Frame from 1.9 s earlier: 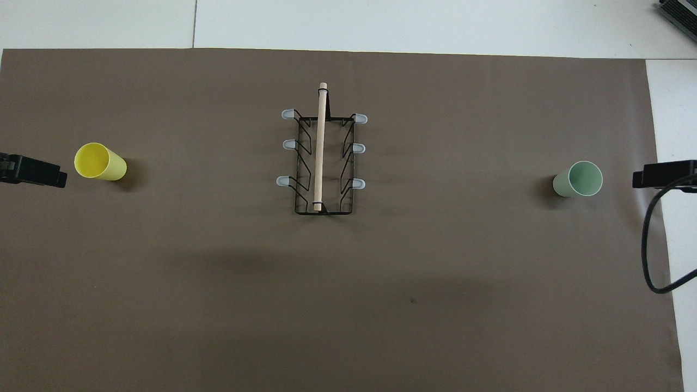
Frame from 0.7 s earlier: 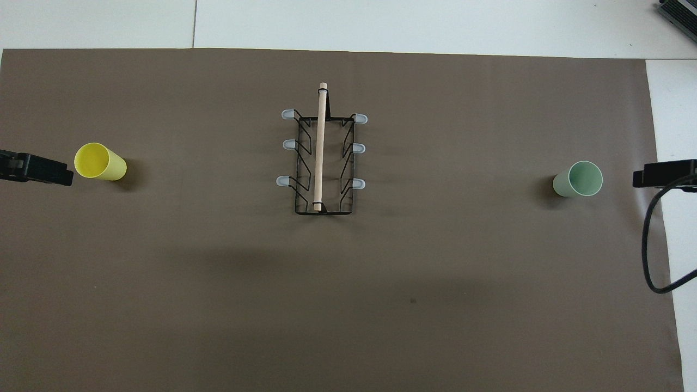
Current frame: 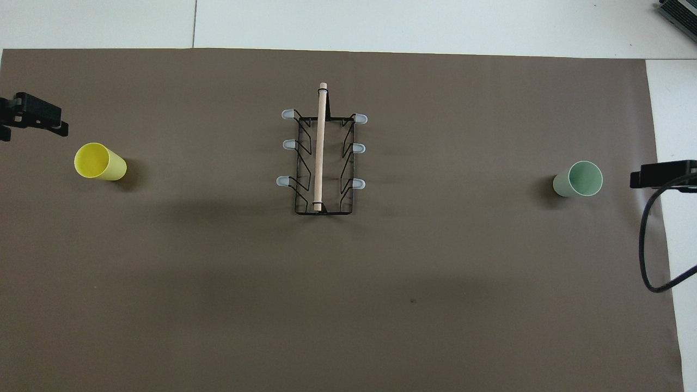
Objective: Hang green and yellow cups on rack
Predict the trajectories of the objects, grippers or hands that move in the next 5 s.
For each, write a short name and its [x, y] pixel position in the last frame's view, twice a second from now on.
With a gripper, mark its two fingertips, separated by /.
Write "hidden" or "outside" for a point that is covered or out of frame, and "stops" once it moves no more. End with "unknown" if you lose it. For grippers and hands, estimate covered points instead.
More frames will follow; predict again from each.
yellow cup: [100, 162] [100, 162] [100, 162] [100, 162] [100, 162] [100, 162] [100, 162] [100, 162] [100, 158] [96, 150] [76, 129]
robot's left gripper: [61, 127]/[7, 134] [75, 108]/[34, 133] [85, 107]/[56, 139] [77, 116]/[63, 153] [83, 135]/[78, 172] [86, 146]/[90, 183] [90, 151]/[103, 184] [98, 149]/[114, 181] [107, 150]/[120, 176] [99, 137]/[113, 161] [80, 110]/[95, 139]
robot's right gripper: outside/[637, 180] [678, 183]/[619, 178] [639, 185]/[585, 181] [616, 191]/[566, 188] [624, 188]/[572, 189] [627, 186]/[575, 195] [619, 178]/[574, 206] [600, 175]/[572, 213] [586, 173]/[568, 214] [585, 176]/[572, 217] [572, 173]/[567, 214]

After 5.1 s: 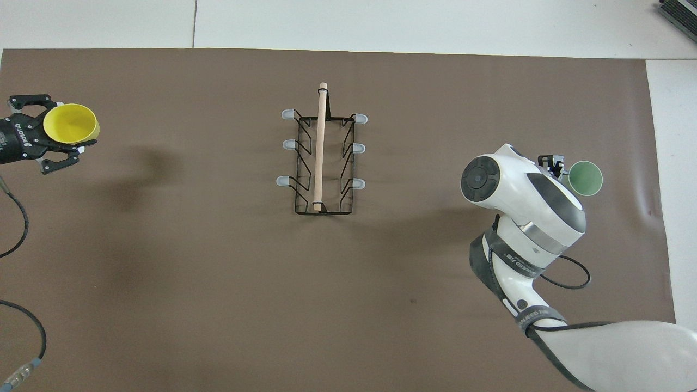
yellow cup: [72, 125] [65, 126] [126, 138] [183, 148] [231, 154] [245, 167] [262, 176] [279, 185] [285, 189] stops
robot's left gripper: [77, 109]/[91, 139] [73, 107]/[82, 141] [126, 118]/[119, 153] [184, 118]/[169, 150] [232, 137]/[211, 164] [250, 148]/[228, 171] [270, 155]/[247, 176] [288, 166]/[263, 187] [293, 170]/[269, 190] [307, 175]/[272, 202] [300, 168]/[262, 194]
robot's right gripper: [565, 174]/[563, 215] [561, 172]/[563, 212] [554, 171]/[557, 209] [553, 168]/[559, 205] [549, 169]/[560, 205] [553, 169]/[565, 205] [560, 167]/[574, 202] [563, 167]/[578, 202] [564, 168]/[579, 203] [569, 168]/[584, 203] [570, 170]/[584, 202]

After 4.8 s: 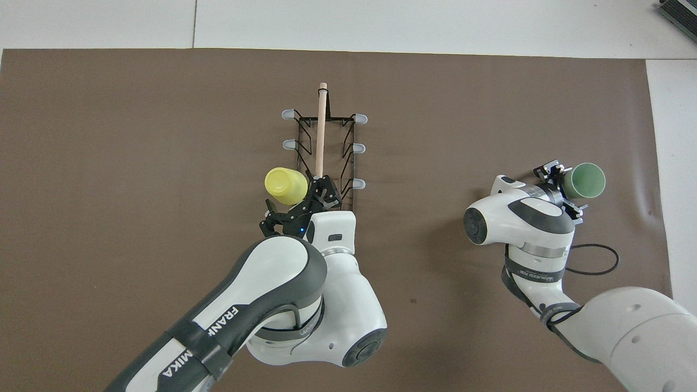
green cup: [583, 181] [585, 183] [586, 183] [585, 178] [590, 170] hidden [526, 168] [501, 148] [466, 121] [456, 106] [451, 98]
robot's left gripper: [306, 172]/[270, 199] [285, 157]/[246, 183] [252, 150]/[207, 168] [191, 149]/[137, 157] [100, 169]/[42, 165] [47, 169]/outside [37, 170]/outside [23, 172]/outside [26, 175]/outside [28, 177]/outside [34, 179]/outside
robot's right gripper: [570, 169]/[584, 203] [572, 172]/[584, 199] [573, 173]/[583, 198] [568, 166]/[579, 191] [575, 159]/[583, 186] [571, 155]/[572, 185] [540, 160]/[530, 190] [506, 132]/[490, 162] [470, 107]/[449, 137] [459, 89]/[438, 121] [453, 76]/[430, 110]

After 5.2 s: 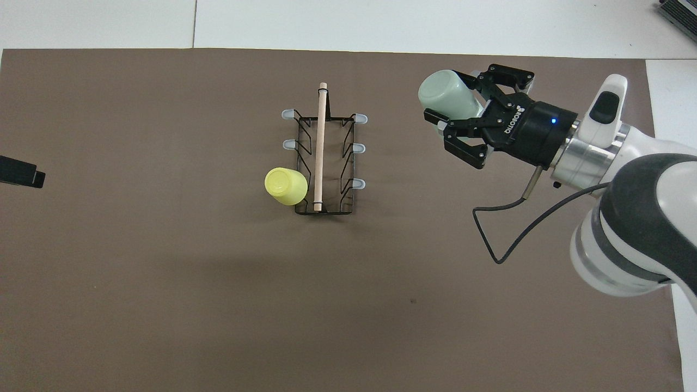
green cup: [450, 97] [403, 121] [383, 129] [370, 140] [367, 145] [360, 148] [358, 146] [358, 143] [349, 157] [346, 171] [348, 179]
robot's right gripper: [449, 79]/[427, 113] [404, 103]/[382, 133] [381, 110]/[358, 138] [372, 122]/[350, 149] [370, 129]/[350, 154] [364, 129]/[344, 155] [358, 128]/[339, 154] [363, 123]/[341, 148] [343, 140]/[323, 165] [348, 153]/[329, 178] [347, 163]/[329, 188]

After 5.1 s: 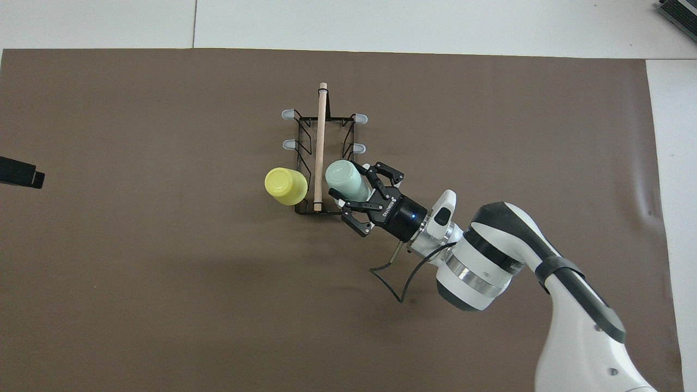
robot's right gripper: [348, 164]/[331, 189] [355, 163]/[333, 194] [364, 163]/[339, 196] [378, 154]/[348, 183] [380, 160]/[349, 187] [384, 165]/[350, 190] [405, 166]/[371, 192] [404, 166]/[369, 194] [416, 163]/[382, 193] [443, 148]/[411, 181] [473, 135]/[441, 169]

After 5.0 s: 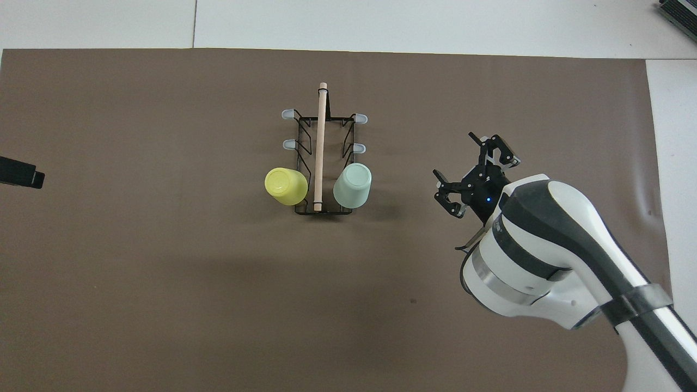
robot's right gripper: [471, 136]/[439, 170] [497, 125]/[466, 161] [516, 130]/[487, 165] [514, 132]/[485, 167] [511, 132]/[483, 167] [524, 113]/[492, 151] [534, 94]/[505, 136] [554, 78]/[529, 121] [554, 66]/[533, 111] [545, 60]/[524, 106] [534, 55]/[521, 102]

